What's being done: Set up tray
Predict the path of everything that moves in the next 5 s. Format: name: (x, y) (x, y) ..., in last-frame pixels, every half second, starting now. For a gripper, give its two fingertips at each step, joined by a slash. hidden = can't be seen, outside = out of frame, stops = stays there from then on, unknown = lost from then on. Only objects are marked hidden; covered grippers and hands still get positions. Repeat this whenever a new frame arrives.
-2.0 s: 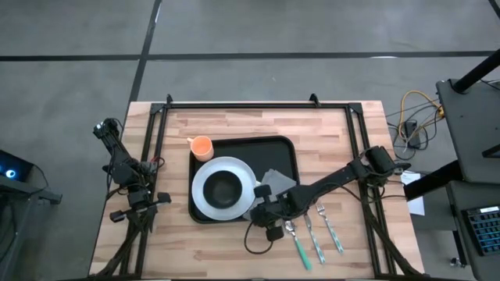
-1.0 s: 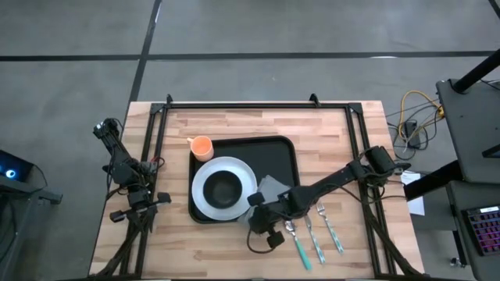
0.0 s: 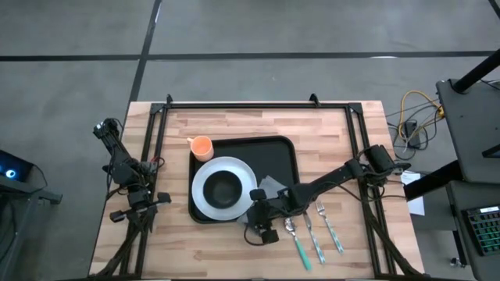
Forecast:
gray cloth napkin: (263, 207) (264, 207) (264, 208) (265, 208) (265, 208) (267, 205) (271, 195) (274, 186) (277, 177) stops
robot's right gripper: (249, 225)/(249, 221) (253, 223)/(252, 214) (257, 220)/(257, 212) (264, 198)/(268, 193) (271, 198)/(276, 193) (277, 192)/(281, 188) (276, 179)/(279, 174) (277, 171)/(279, 165) (277, 163)/(278, 157) (277, 162)/(278, 156) (276, 167)/(280, 162)

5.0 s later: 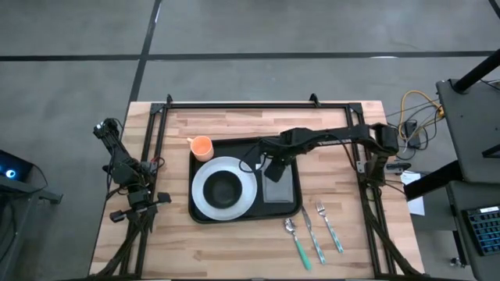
robot's right gripper: (276, 167)/(280, 162) (284, 186)/(288, 182) (288, 204)/(293, 200) (295, 219)/(301, 216) (314, 227)/(320, 224) (319, 222)/(325, 219) (325, 225)/(331, 223) (329, 228)/(334, 226) (327, 230)/(332, 227) (324, 228)/(326, 227) (325, 227)/(326, 227)

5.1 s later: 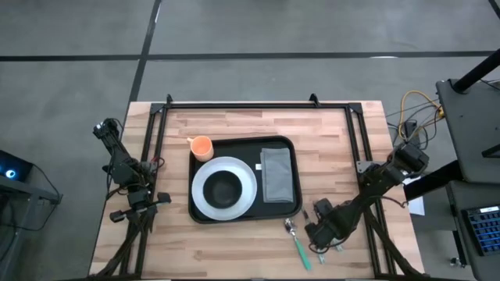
fork with teal patterned handle: (329, 225) (324, 215) (319, 209) (313, 203) (301, 194) (289, 179) (283, 173) (280, 174) stops
robot's right gripper: (327, 226)/(327, 226) (324, 215)/(324, 215) (315, 201)/(316, 201) (312, 202)/(312, 202) (299, 196)/(300, 196) (286, 179)/(286, 179) (281, 176)/(282, 176) (278, 173)/(279, 173) stops

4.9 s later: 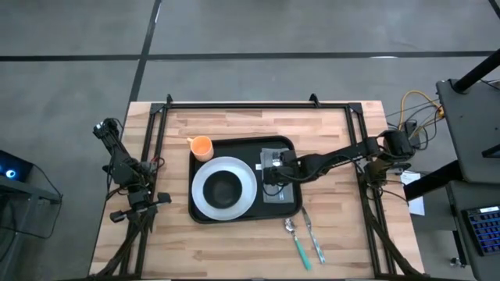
robot's right gripper: (277, 173)/(279, 173) (265, 173)/(267, 172) (264, 193)/(266, 192) (282, 208)/(285, 208) (289, 222)/(291, 221) (308, 233)/(311, 232) (312, 236)/(314, 235) (312, 236)/(314, 235) (319, 240)/(321, 239) (321, 245)/(323, 244) (313, 246)/(315, 245)

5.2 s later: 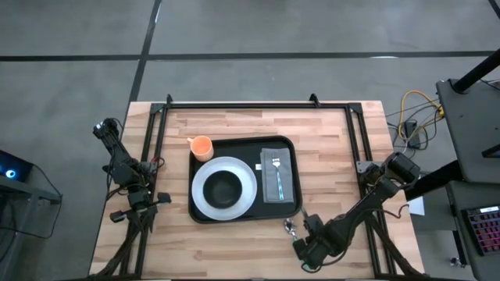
knife with teal patterned handle: (313, 235) (313, 235) (312, 236) (311, 236) (316, 232) (322, 228) (323, 219) (315, 204) (307, 194) (301, 189) (293, 178)
robot's right gripper: (312, 245)/(315, 244) (312, 243)/(314, 243) (311, 244)/(313, 243) (310, 244)/(312, 243) (313, 248)/(314, 248) (322, 241)/(322, 241) (326, 228)/(326, 228) (317, 214)/(317, 214) (310, 202)/(310, 202) (301, 199)/(302, 199) (288, 184)/(288, 184)

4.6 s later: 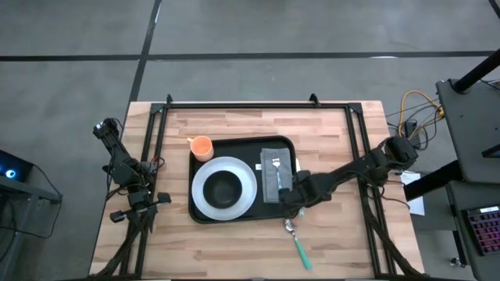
knife with teal patterned handle: (299, 188) (291, 176) (286, 171) stops
robot's right gripper: (299, 197)/(299, 197) (286, 182)/(286, 182) (287, 180)/(287, 180) (285, 180)/(285, 180) (284, 180)/(285, 180) (283, 180)/(286, 180) (283, 182)/(285, 181) (272, 189)/(274, 189) (274, 206)/(276, 205) (276, 215)/(278, 215) (273, 225)/(275, 224)

